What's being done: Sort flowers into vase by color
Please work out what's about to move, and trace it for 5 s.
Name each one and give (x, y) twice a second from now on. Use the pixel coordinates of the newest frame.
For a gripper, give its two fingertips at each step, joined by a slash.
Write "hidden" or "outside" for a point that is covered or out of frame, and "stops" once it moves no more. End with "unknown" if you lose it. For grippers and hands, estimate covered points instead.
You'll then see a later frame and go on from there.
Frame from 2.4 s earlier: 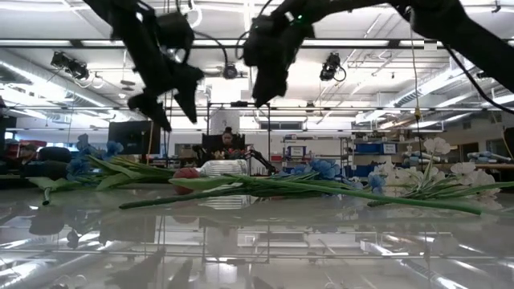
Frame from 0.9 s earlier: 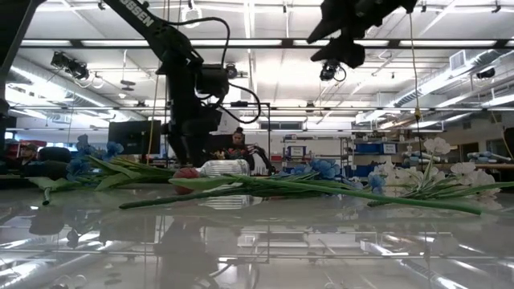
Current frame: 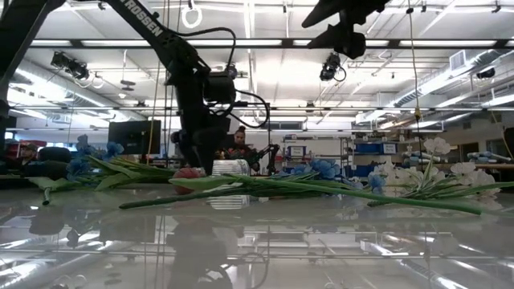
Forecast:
clear ribbed glass vase: (223, 172) (222, 172) (220, 172) (198, 169) (173, 153) (195, 136) (198, 131) (140, 151) (126, 157) stops
blue bouquet with dark tulips: (124, 165) (124, 165) (124, 165) (104, 163) (88, 140) (115, 122) (136, 105) (117, 96) (119, 95) (129, 96) (137, 96)
red tulip with green stem: (53, 185) (53, 185) (53, 185) (45, 184) (24, 182) stops
small black cap: (354, 45) (355, 40) (355, 39) (354, 39) (351, 37) (348, 35) (346, 33) (342, 30) stops
robot's left gripper: (197, 171)/(210, 175) (197, 179)/(204, 183) (198, 180)/(200, 182) (171, 175)/(169, 178) (148, 146)/(143, 149) (177, 123)/(172, 125) (186, 112)/(177, 115) (140, 136)/(128, 135) (125, 137)/(111, 135) (134, 138)/(120, 137) (145, 136)/(123, 137)
robot's right gripper: (304, 25)/(308, 45) (301, 17)/(305, 39) (301, 19)/(305, 36) (303, 14)/(306, 31) (306, 7)/(306, 25) (308, 1)/(307, 20) outside/(308, 18) outside/(303, 14) outside/(297, 9) outside/(298, 7) outside/(299, 7)

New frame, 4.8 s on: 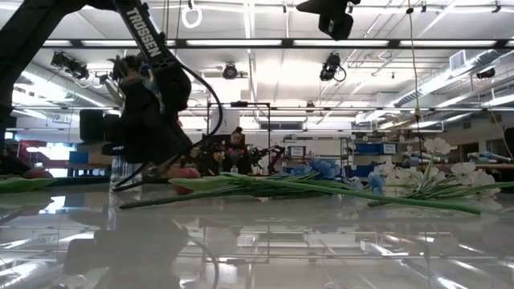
clear ribbed glass vase: (128, 159) (130, 159) (138, 160) (143, 161) (150, 162) (154, 163) stops
blue bouquet with dark tulips: (135, 96) (138, 96) (145, 95) (148, 95) (153, 95) stops
red tulip with green stem: (297, 189) (297, 189) (297, 189) (297, 189) (306, 189) (312, 189) stops
small black cap: (339, 27) (339, 27) (337, 25) (334, 24) (334, 26) (336, 32) (341, 39) (343, 44) (367, 59) (376, 71) (385, 88)
robot's left gripper: (138, 137)/(122, 137) (154, 132)/(125, 135) (158, 128)/(131, 138) (156, 128)/(129, 137) (173, 131)/(146, 143) (203, 141)/(182, 157) (243, 148)/(249, 143) (222, 180)/(229, 176) (215, 139)/(228, 128) (156, 114)/(174, 103) (115, 154)/(126, 149)
robot's right gripper: outside/(299, 6) outside/(299, 7) outside/(297, 4) outside/(294, 2) outside/(292, 5) outside/(292, 14) (292, 5)/(294, 22) (295, 11)/(297, 27) (321, 42)/(326, 57) (334, 58)/(339, 75) (324, 67)/(332, 86)

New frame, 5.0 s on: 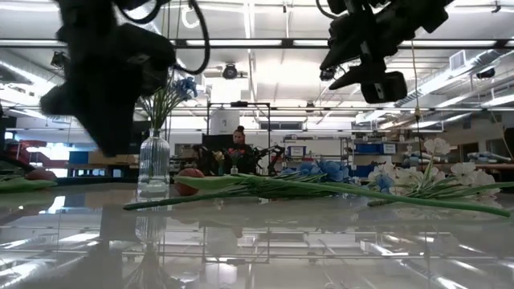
bunch of small blue flowers: (282, 185) (282, 185) (282, 185) (275, 185) (257, 186) (269, 175) (257, 84) (252, 42) (227, 35) (192, 25) (149, 36)
red tulip with green stem: (312, 189) (312, 189) (312, 189) (311, 190) (306, 191) (291, 195) (226, 206) stops
small black cap: (385, 88) (420, 117) (456, 116) (452, 133) (390, 175) (373, 173) (383, 186) stops
robot's left gripper: (115, 154)/(126, 149) (80, 120)/(89, 105) (90, 93)/(94, 74) (153, 89)/(156, 74) (169, 81)/(172, 63) (198, 93)/(210, 67) (231, 79)/(243, 51) (255, 64)/(262, 41) (245, 40)/(245, 39) (190, 24)/(190, 23) (150, 39)/(151, 39)
robot's right gripper: (324, 67)/(332, 86) (337, 127)/(354, 143) (427, 130)/(457, 144) (299, 155)/(319, 173) (278, 193)/(299, 213) (274, 175)/(275, 176) (263, 79)/(263, 79) (255, 37)/(255, 37) (258, 25)/(262, 36) (289, 21)/(293, 31) (311, 29)/(314, 35)

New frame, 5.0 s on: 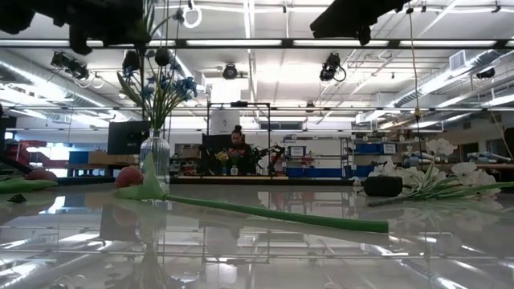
bunch of small blue flowers: (149, 36) (147, 43) (146, 50) (147, 55) (150, 59) (156, 67) (161, 74) stops
robot's left gripper: (150, 39)/(151, 39) (145, 56)/(146, 55) (153, 50)/(153, 49) (154, 53)/(155, 53) (155, 54)/(156, 53) (166, 74)/(167, 74) (168, 90)/(170, 89) (164, 94)/(173, 92) (167, 96)/(181, 98) (147, 91)/(160, 92) (115, 84)/(130, 79)
robot's right gripper: (311, 29)/(314, 35) (316, 47)/(319, 52) (317, 51)/(320, 56) (317, 51)/(320, 56) (317, 50)/(319, 56) (317, 51)/(319, 56) (317, 51)/(320, 56) (319, 54)/(321, 59) (326, 66)/(329, 72) (352, 99)/(356, 108) (354, 117)/(361, 127)

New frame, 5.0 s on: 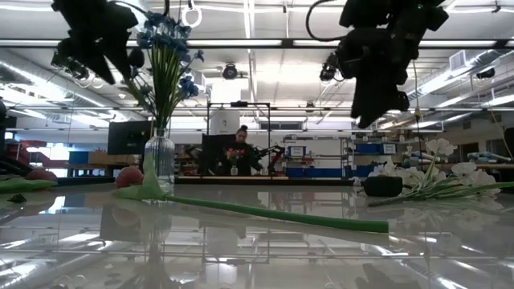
bunch of white flowers: (440, 180) (440, 180) (442, 180) (459, 181) stops
small black cap: (383, 186) (383, 186) (383, 186) (419, 153) (454, 131) (496, 134) (512, 143) hidden hidden hidden hidden
robot's left gripper: (115, 84)/(130, 79) (106, 113)/(127, 98) (101, 128)/(123, 109) (132, 132)/(150, 117) (138, 127)/(151, 109) (131, 127)/(143, 110) (125, 130)/(138, 112) (111, 138)/(130, 120) (3, 159)/(41, 144) outside outside
robot's right gripper: (354, 117)/(361, 127) (384, 145)/(388, 155) (401, 189)/(389, 189) (416, 152)/(416, 152) (449, 132)/(450, 132) (492, 129)/(500, 125) (462, 136)/(491, 132) (384, 118)/(405, 129) (349, 113)/(366, 127) (332, 129)/(349, 143) (329, 130)/(345, 146)

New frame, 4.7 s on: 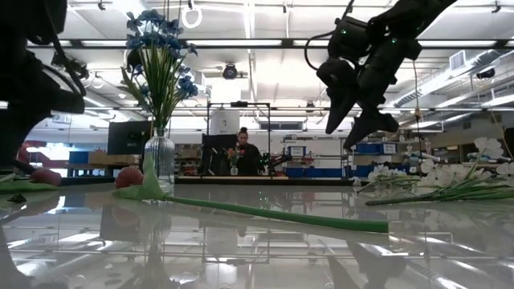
red tulip with green stem: (30, 183) (28, 183) (95, 83) (149, 3) hidden hidden hidden hidden hidden hidden hidden
robot's left gripper: outside/(2, 166) outside (13, 164)/(14, 164) outside outside outside outside outside outside outside outside
robot's right gripper: (328, 132)/(345, 147) (331, 130)/(347, 146) (332, 129)/(347, 145) (332, 114)/(350, 135) (302, 66)/(327, 98) (315, 47)/(342, 82) (312, 43)/(339, 79) (306, 31)/(331, 67) (303, 18)/(327, 57) outside/(301, 31) (200, 30)/(221, 82)

